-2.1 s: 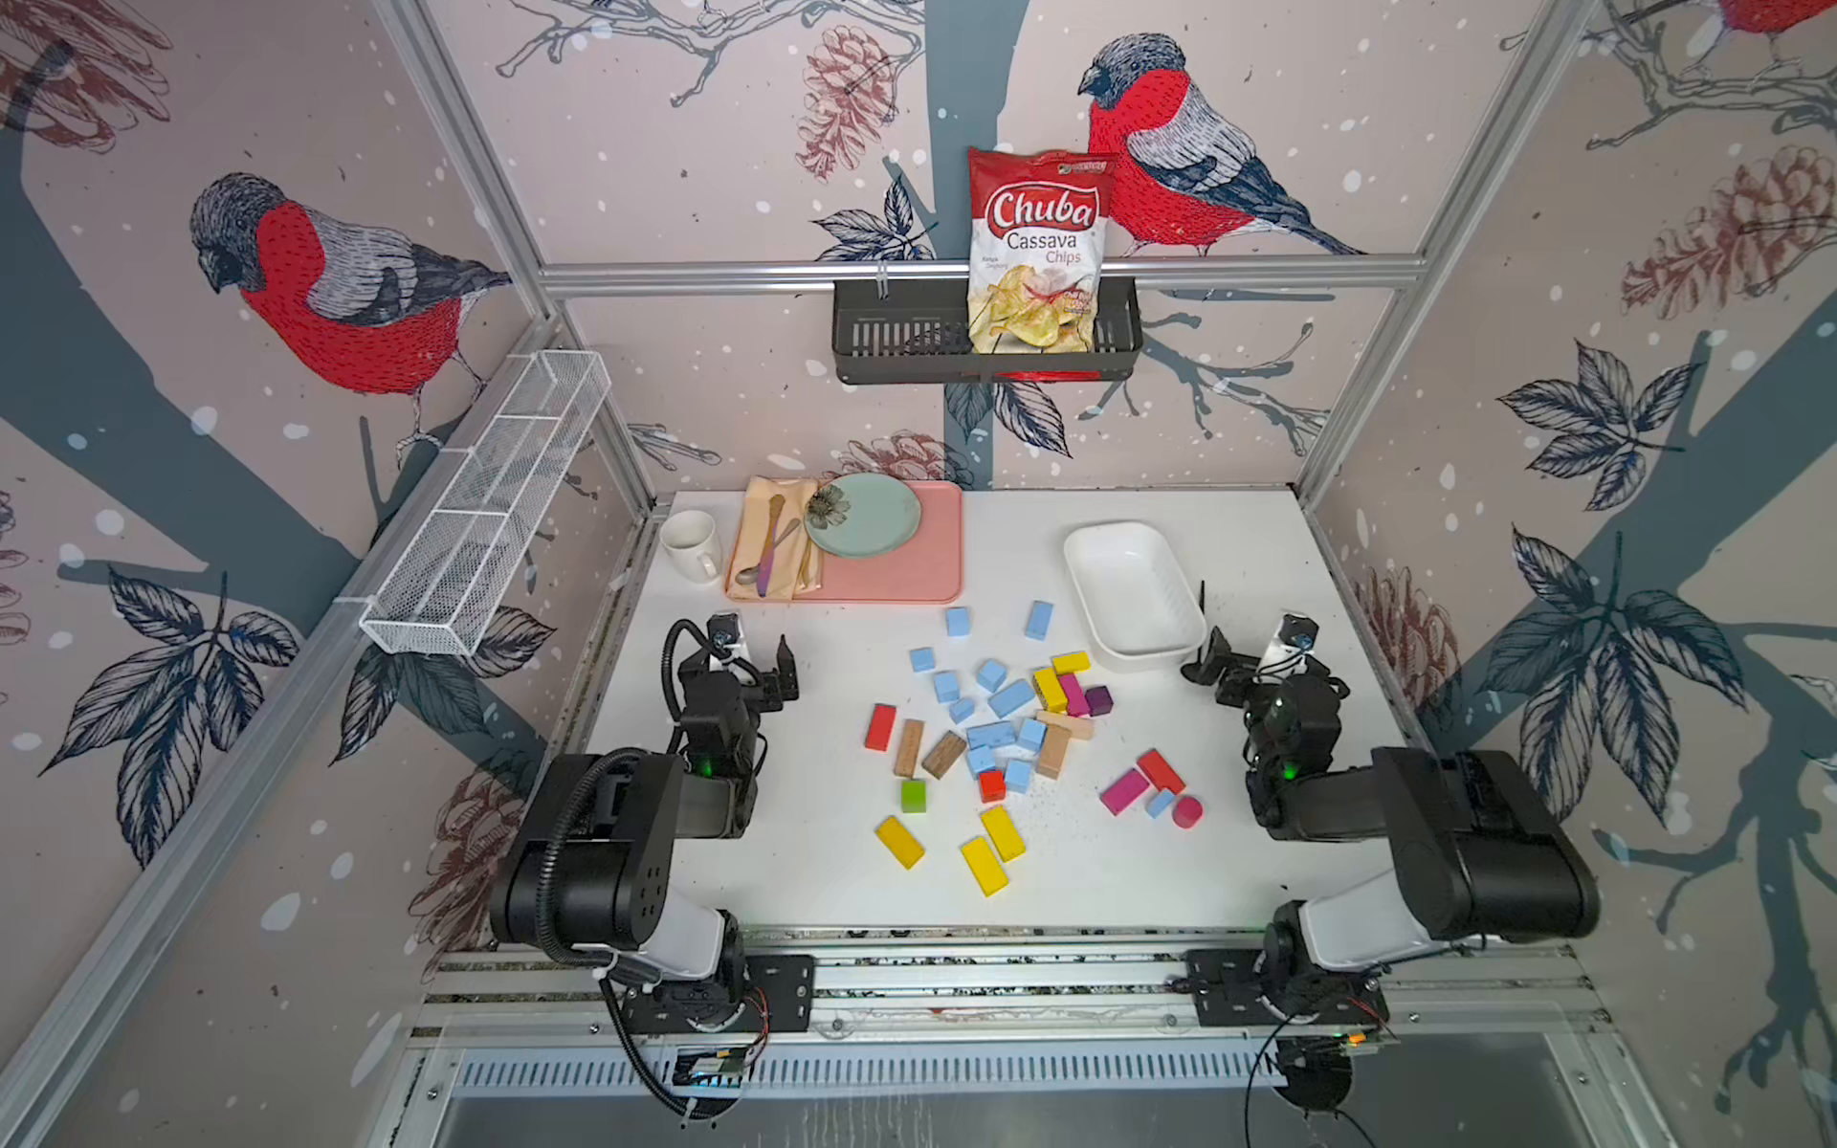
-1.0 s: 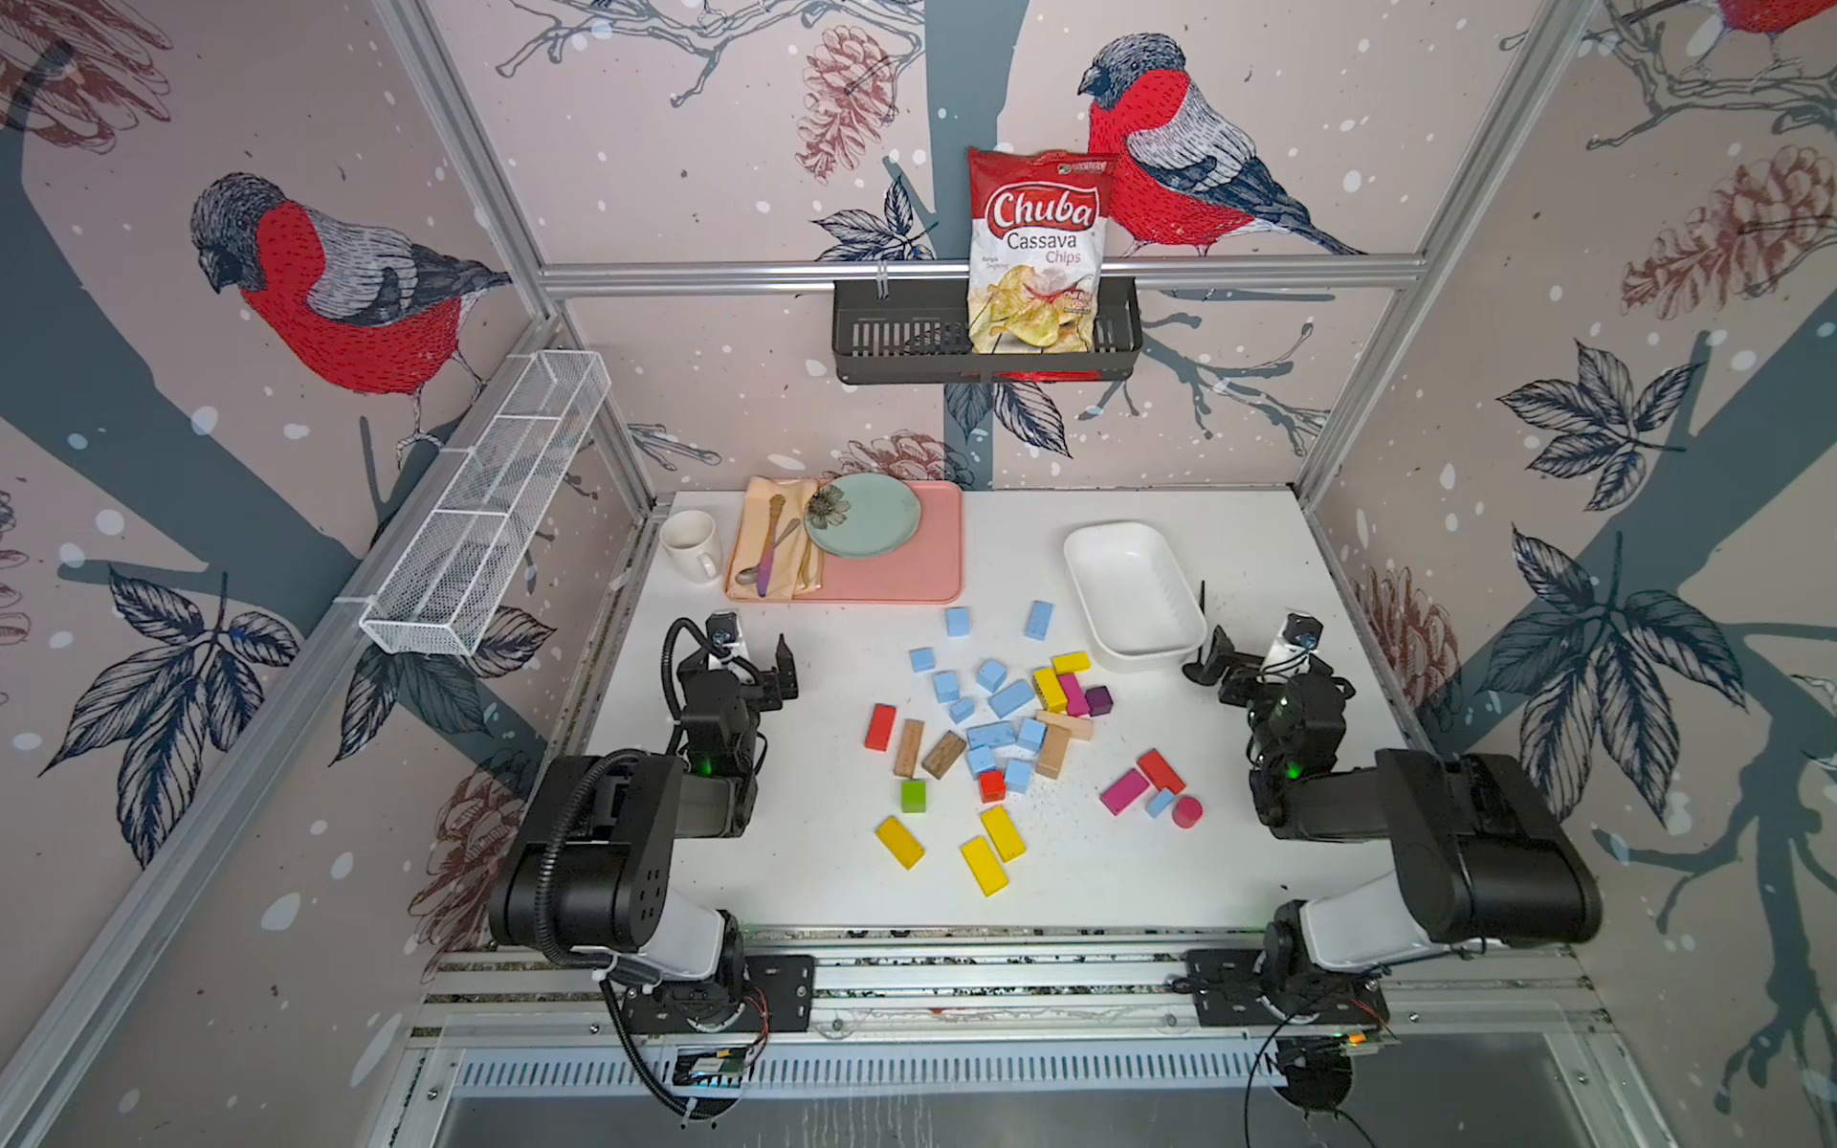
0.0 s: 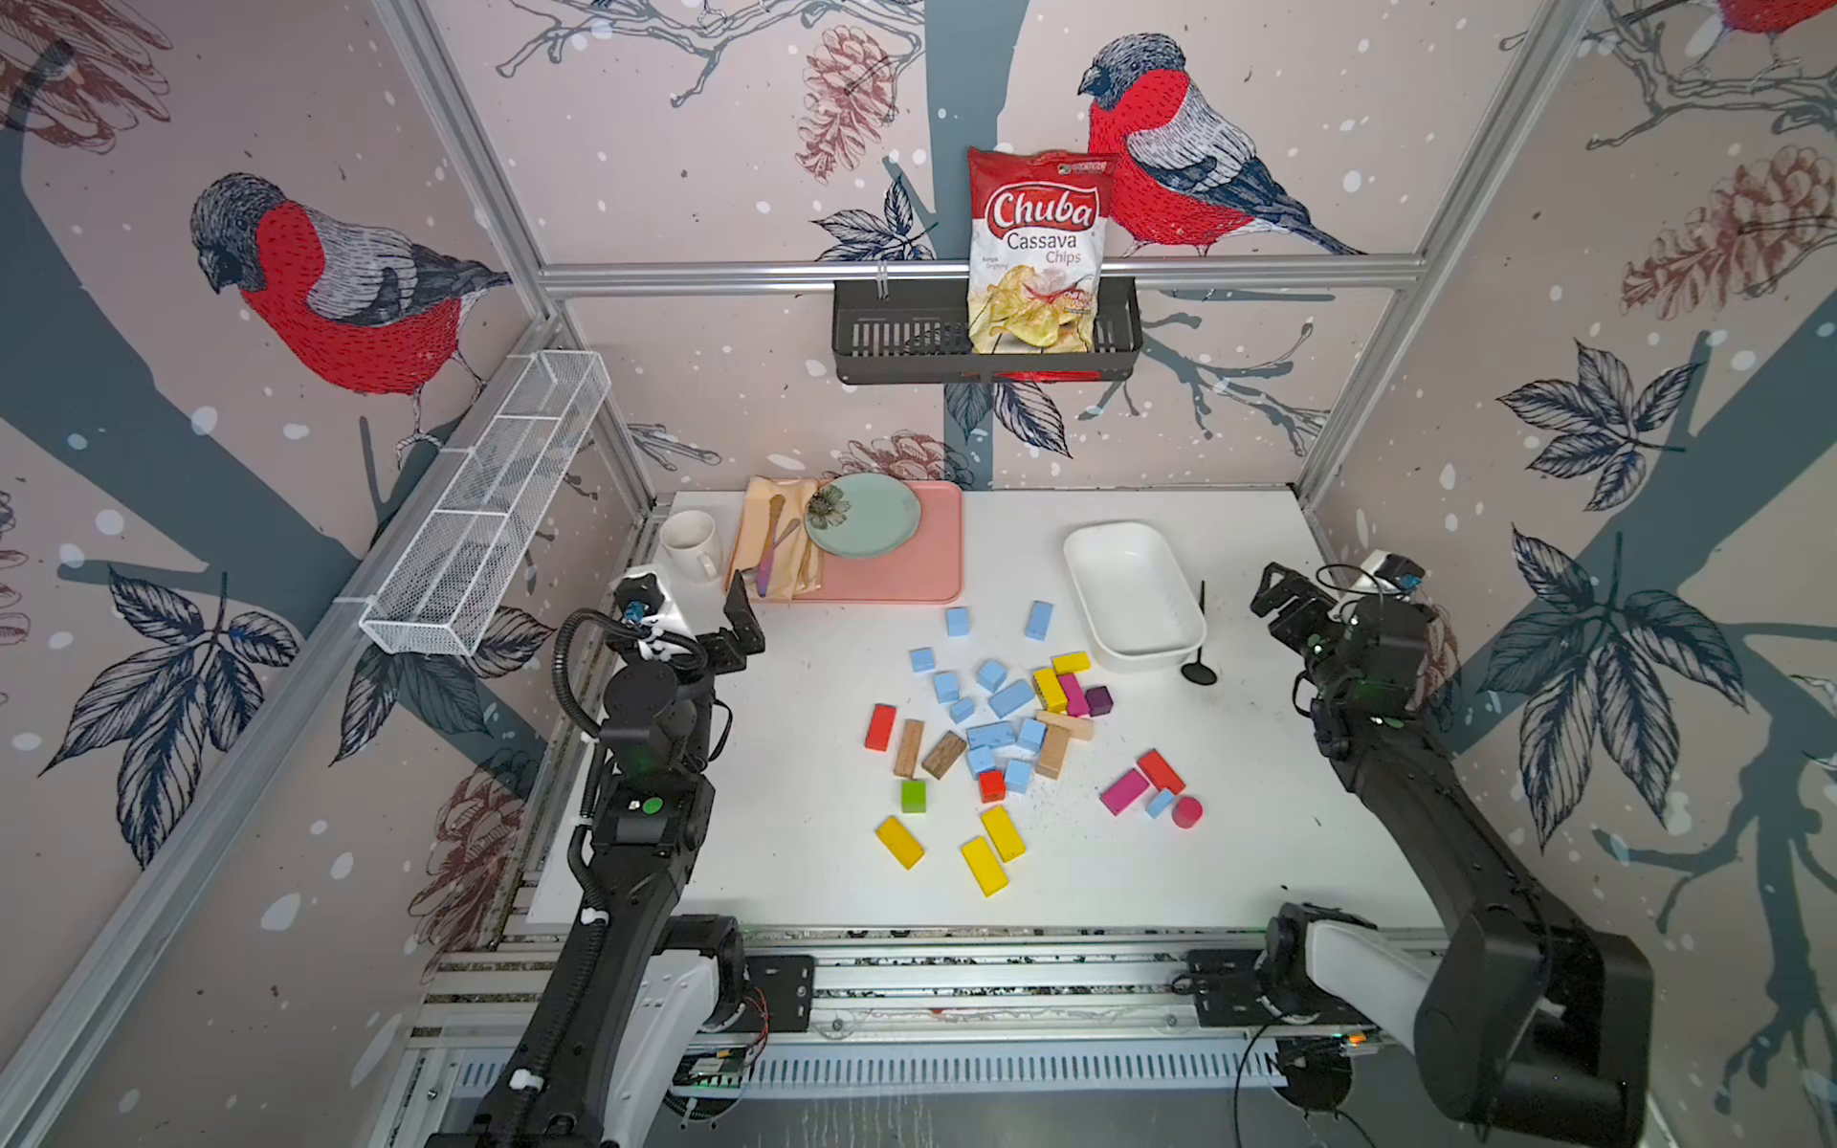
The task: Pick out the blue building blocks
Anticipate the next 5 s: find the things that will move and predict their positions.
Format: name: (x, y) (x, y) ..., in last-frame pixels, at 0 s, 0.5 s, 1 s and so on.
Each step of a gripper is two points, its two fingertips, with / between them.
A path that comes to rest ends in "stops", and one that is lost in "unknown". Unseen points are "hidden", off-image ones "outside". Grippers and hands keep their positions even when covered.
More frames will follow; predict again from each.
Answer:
robot's left gripper: (654, 589)/(736, 574) (749, 597)/(812, 591) (783, 606)/(849, 617) (792, 604)/(857, 624) (794, 600)/(859, 622) (797, 599)/(862, 620) (798, 598)/(862, 619) (798, 599)/(862, 620) (796, 598)/(861, 619) (791, 589)/(857, 610) (814, 594)/(875, 620)
robot's right gripper: (1270, 567)/(1326, 607) (1089, 555)/(1157, 560) (970, 582)/(1034, 571) (951, 605)/(1010, 597) (936, 619)/(983, 612) (937, 624)/(971, 620) (943, 623)/(966, 620) (947, 616)/(966, 614) (983, 539)/(1004, 539) (1076, 535)/(1098, 536) (1102, 564)/(1123, 566)

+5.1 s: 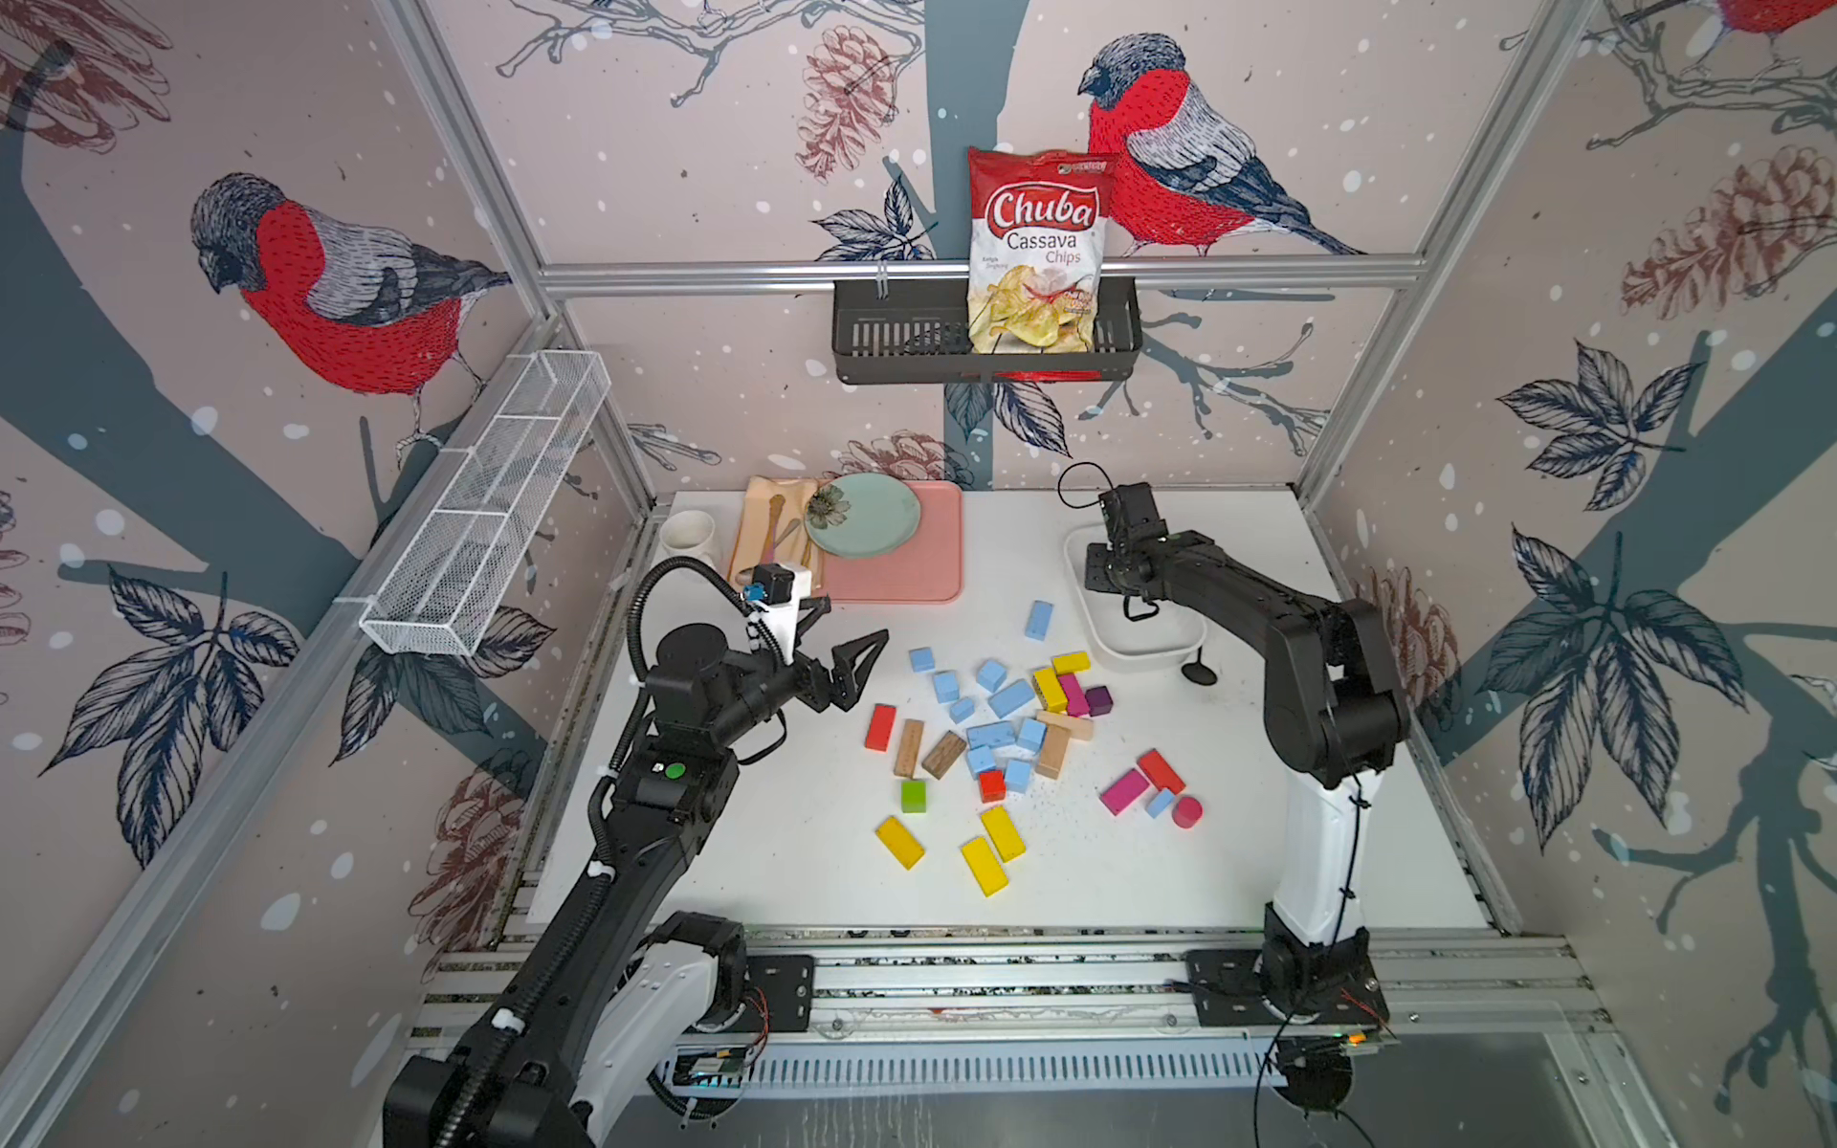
robot's right gripper: (1098, 571)/(1118, 572) (1085, 573)/(1104, 574) (1077, 563)/(1097, 564) (1063, 554)/(1099, 557) (1064, 553)/(1100, 565) (1050, 546)/(1083, 561) (1043, 539)/(1075, 555) (1029, 538)/(1058, 553) (1032, 505)/(1066, 518) (1035, 523)/(1086, 523) (1067, 615)/(1134, 608)

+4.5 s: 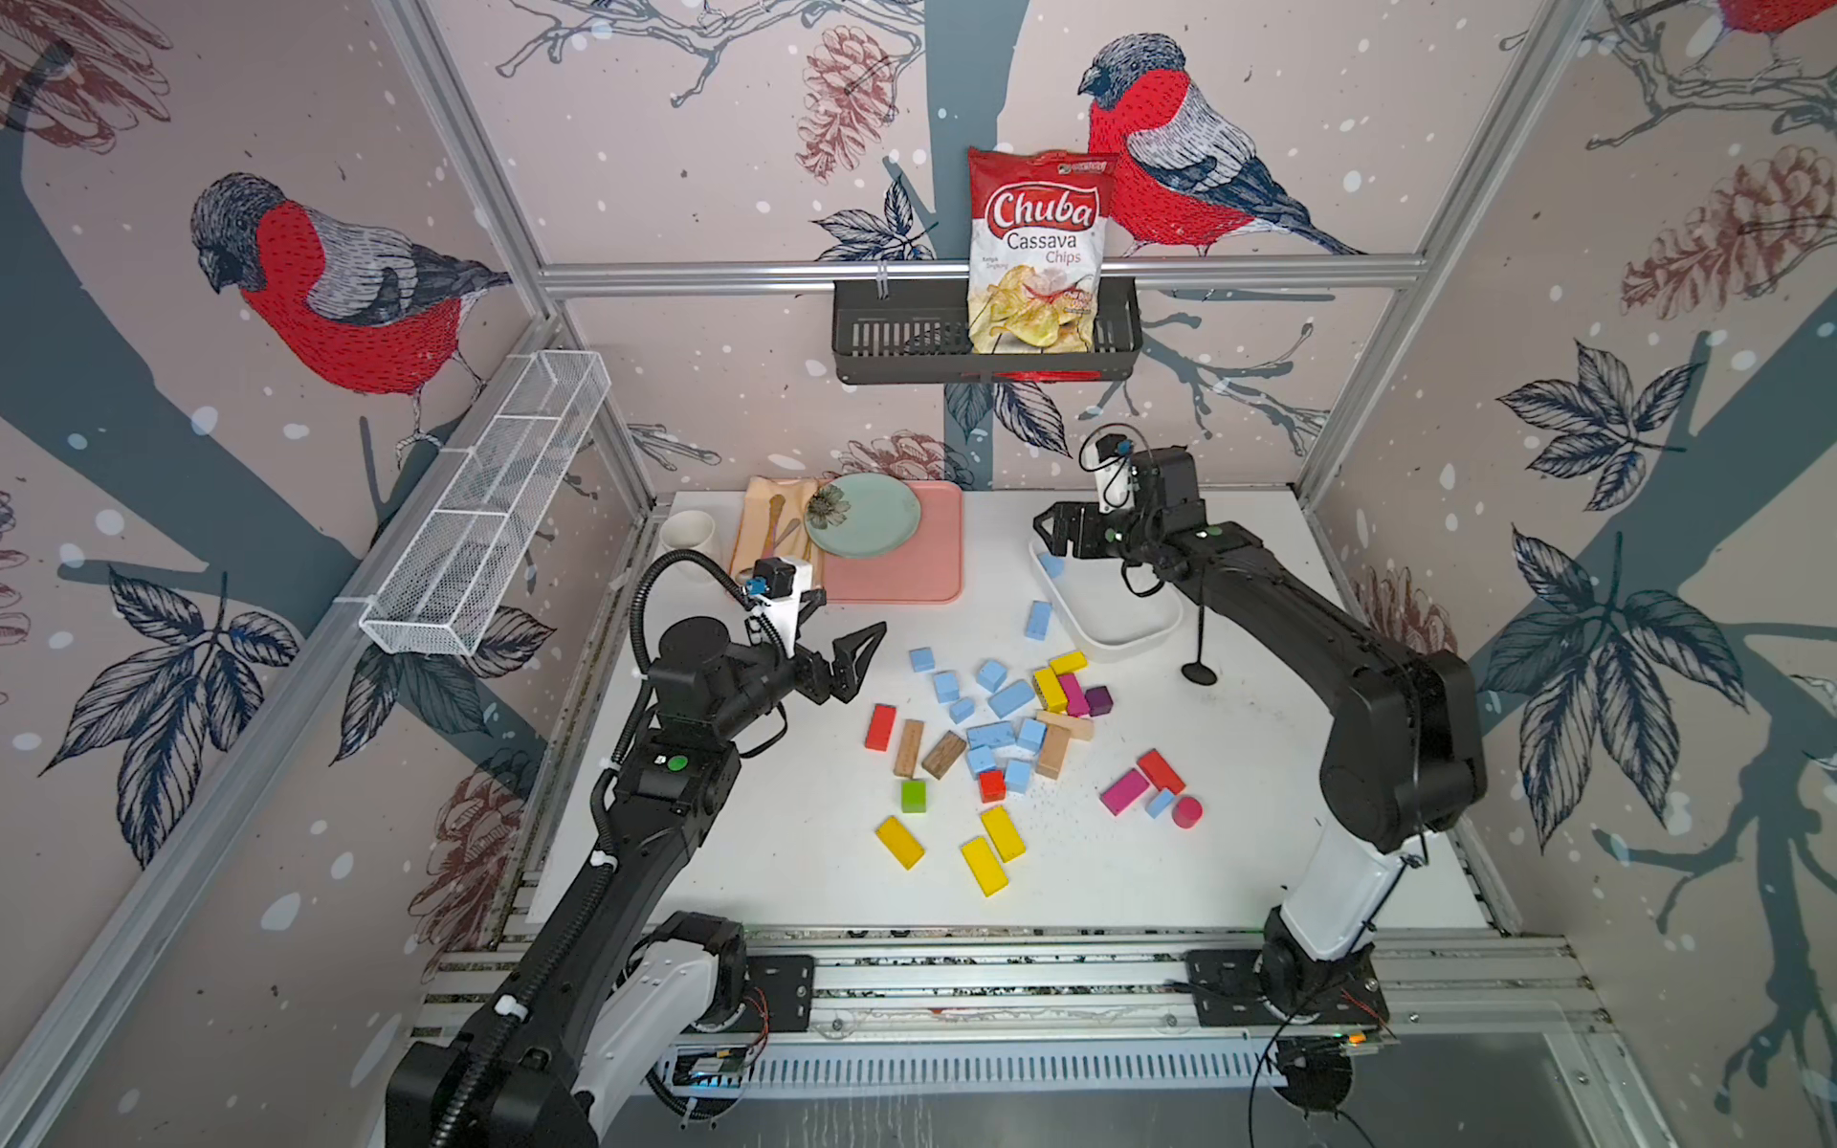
robot's left gripper: (825, 594)/(883, 626) (834, 592)/(893, 619) (921, 637)/(970, 682) (956, 662)/(997, 717) (955, 667)/(996, 723) (954, 667)/(995, 724) (960, 672)/(998, 732) (963, 674)/(998, 735) (962, 674)/(998, 736) (953, 665)/(992, 729) (940, 657)/(982, 722)
robot's right gripper: (1035, 523)/(1086, 523) (1067, 615)/(1134, 608) (1114, 693)/(1188, 705) (1135, 743)/(1194, 779) (1144, 784)/(1185, 814) (1151, 794)/(1178, 817) (1156, 798)/(1174, 815) (1156, 800)/(1167, 810) (1152, 788)/(1162, 798) (1165, 663)/(1176, 670) (1137, 563)/(1148, 565)

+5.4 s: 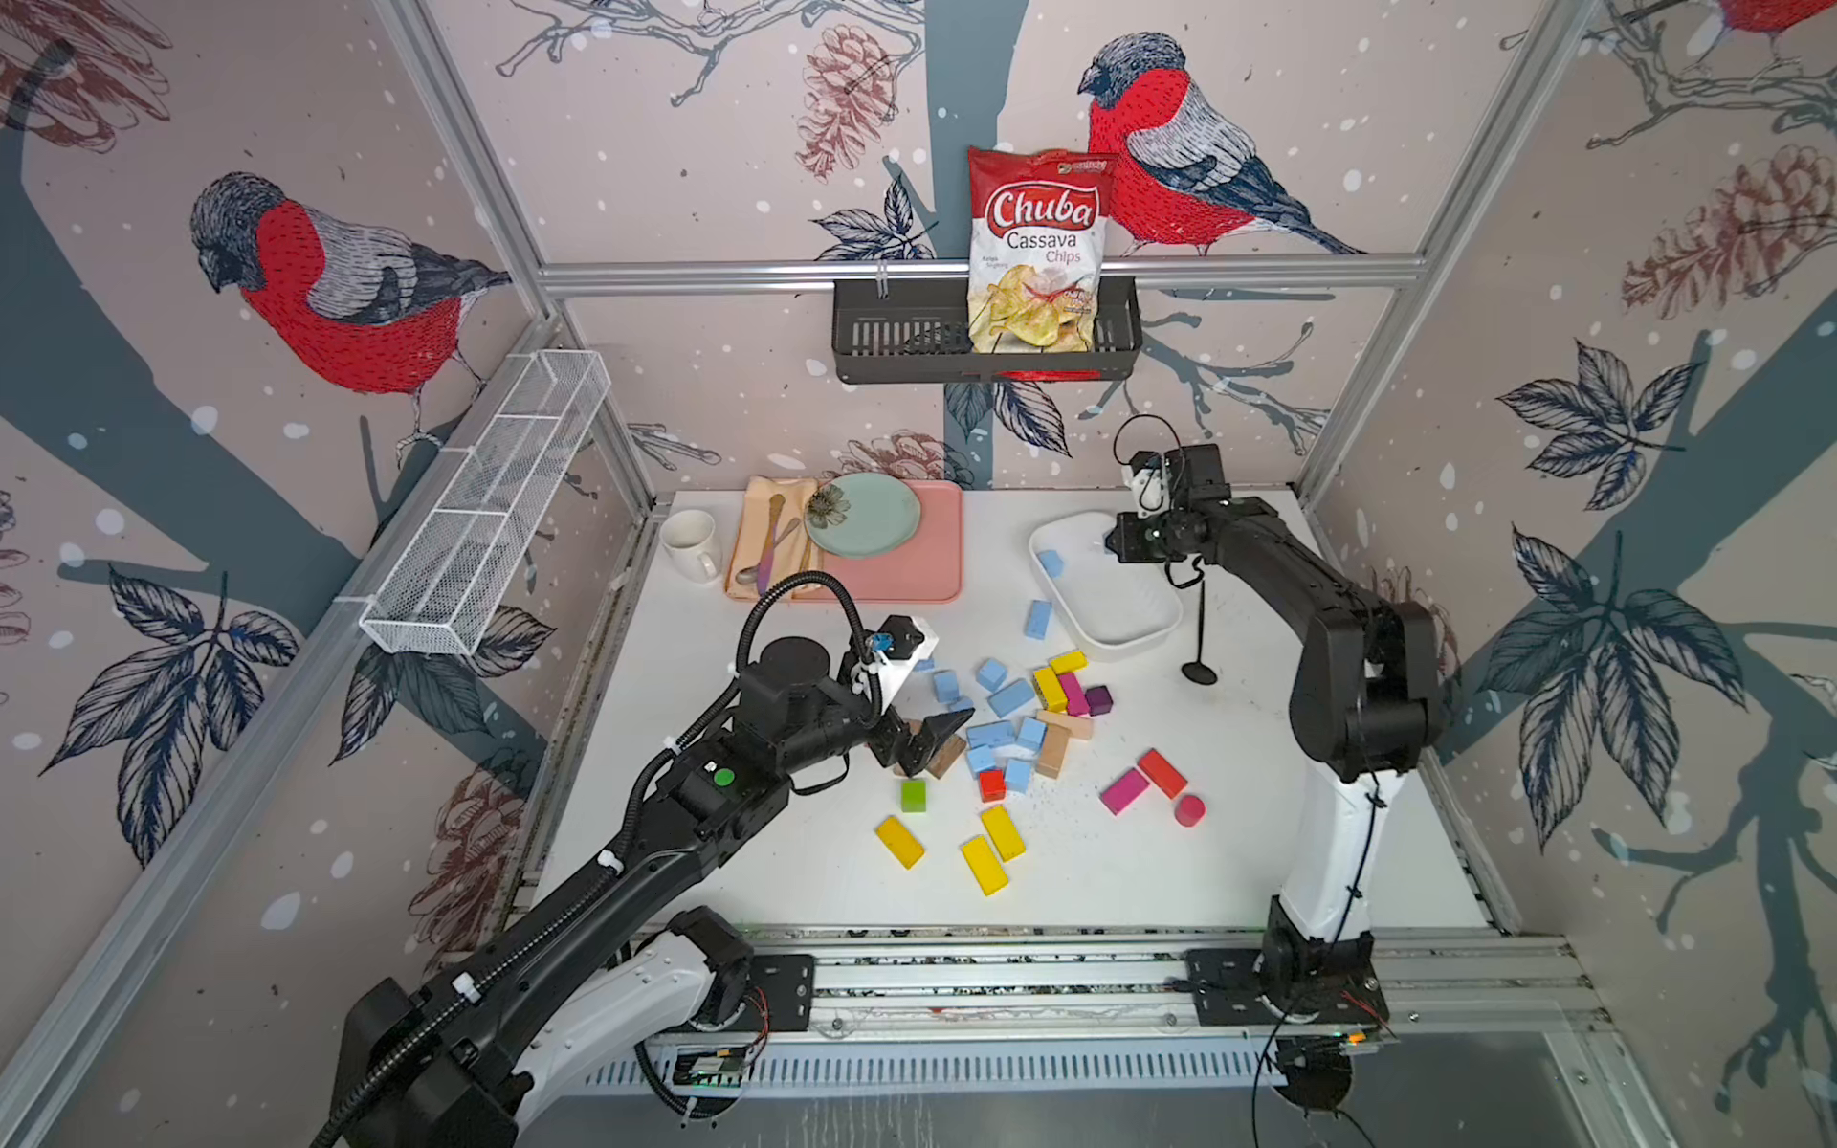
robot's right gripper: (1106, 543)/(1116, 543) (1076, 553)/(1085, 552) (1062, 557)/(1073, 555) (1054, 553)/(1076, 549) (1049, 531)/(1086, 528) (1042, 542)/(1082, 546) (1030, 548)/(1068, 555) (1020, 546)/(1059, 553) (1021, 510)/(1063, 515) (973, 565)/(1026, 552) (964, 650)/(1020, 629)

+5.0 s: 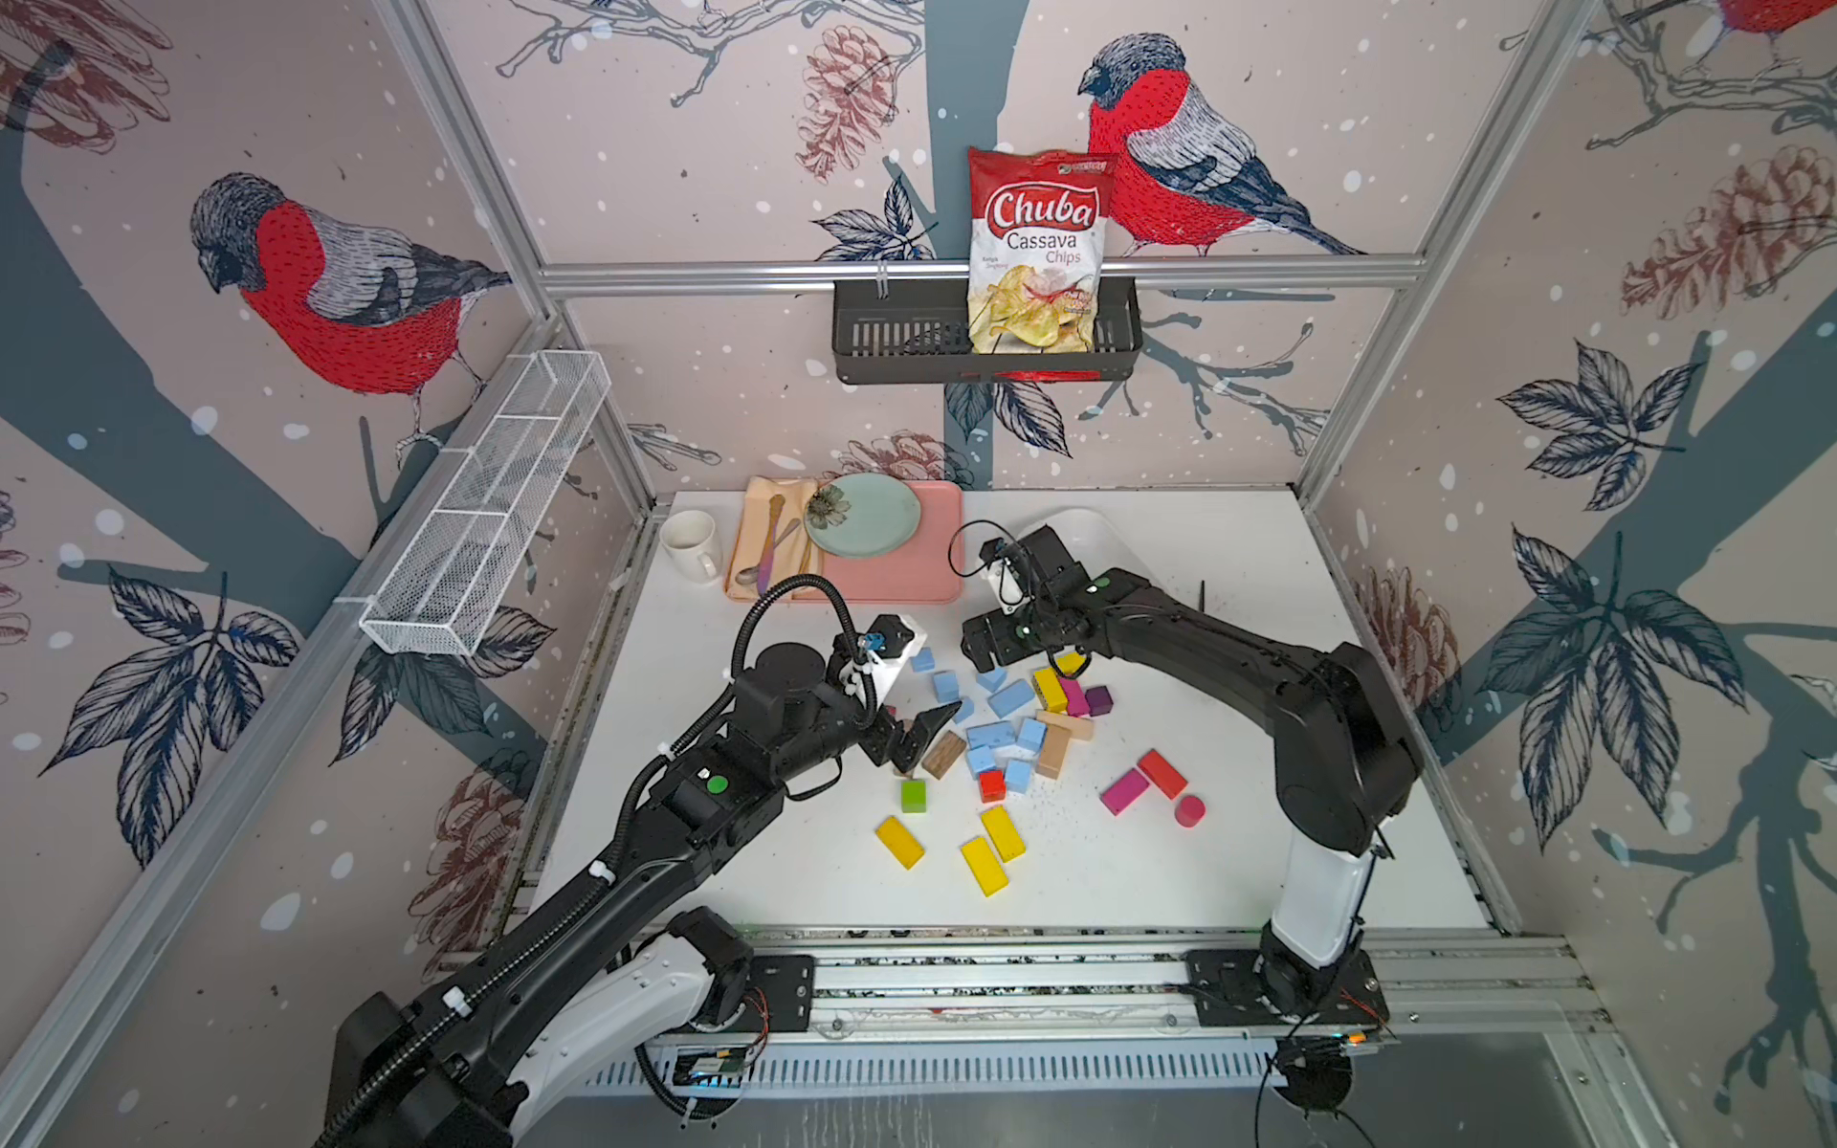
robot's right gripper: (964, 648)/(1020, 627) (974, 674)/(1015, 654) (973, 682)/(1004, 666) (980, 680)/(999, 669) (988, 637)/(1007, 630) (1055, 533)/(1075, 532) (1079, 529)/(1098, 527) (1074, 545)/(1093, 543) (1067, 554)/(1085, 551) (1053, 553)/(1070, 549) (1046, 555)/(1071, 548)

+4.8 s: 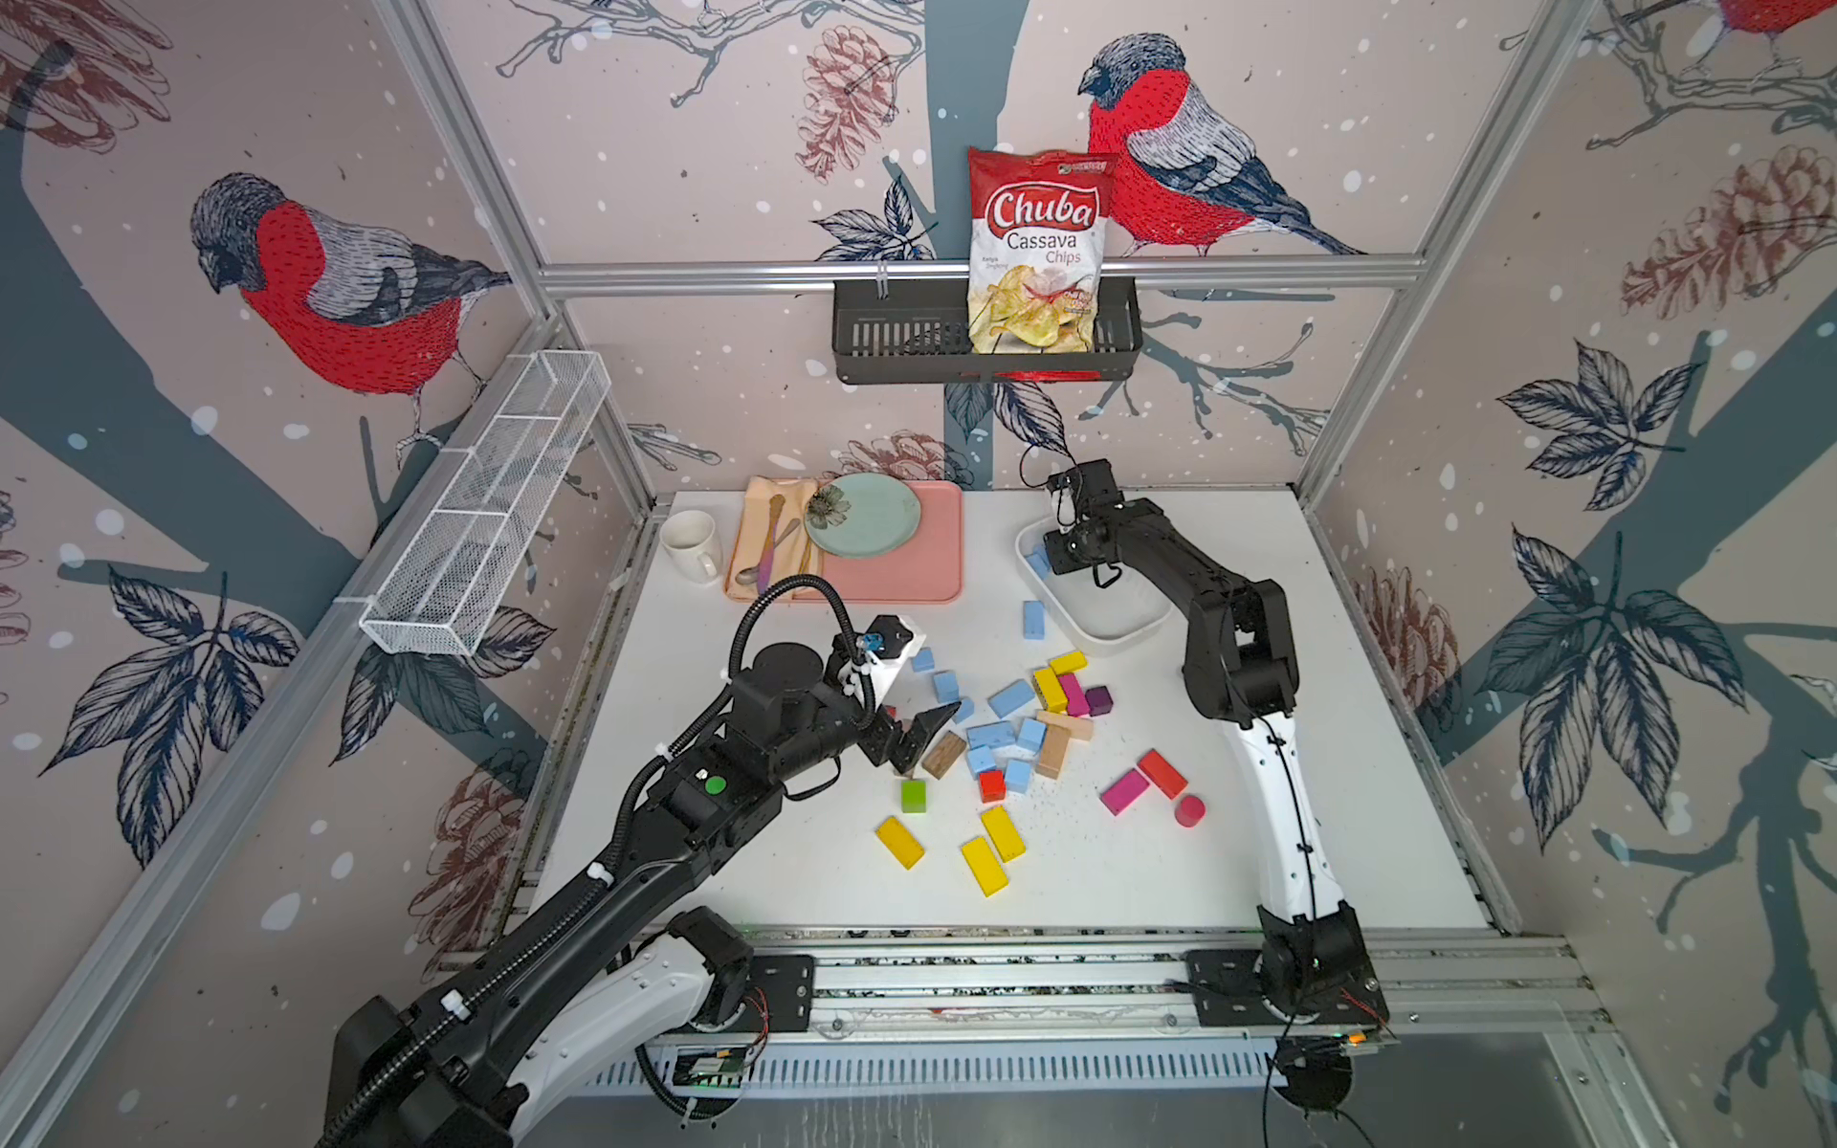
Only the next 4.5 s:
robot's left gripper: (905, 645)/(957, 704) (904, 645)/(957, 704) (905, 646)/(958, 705) (904, 646)/(957, 704) (899, 629)/(963, 658) (928, 651)/(990, 653) (930, 674)/(985, 669) (931, 677)/(972, 673) (936, 684)/(961, 681) (934, 677)/(954, 676)
robot's right gripper: (1046, 559)/(1068, 552) (1046, 536)/(1077, 527) (1033, 511)/(1078, 502) (1036, 527)/(1097, 516) (1094, 539)/(1162, 536) (1113, 553)/(1183, 552) (1111, 569)/(1179, 567) (1108, 578)/(1176, 576) (1112, 585)/(1179, 585) (1126, 583)/(1193, 587)

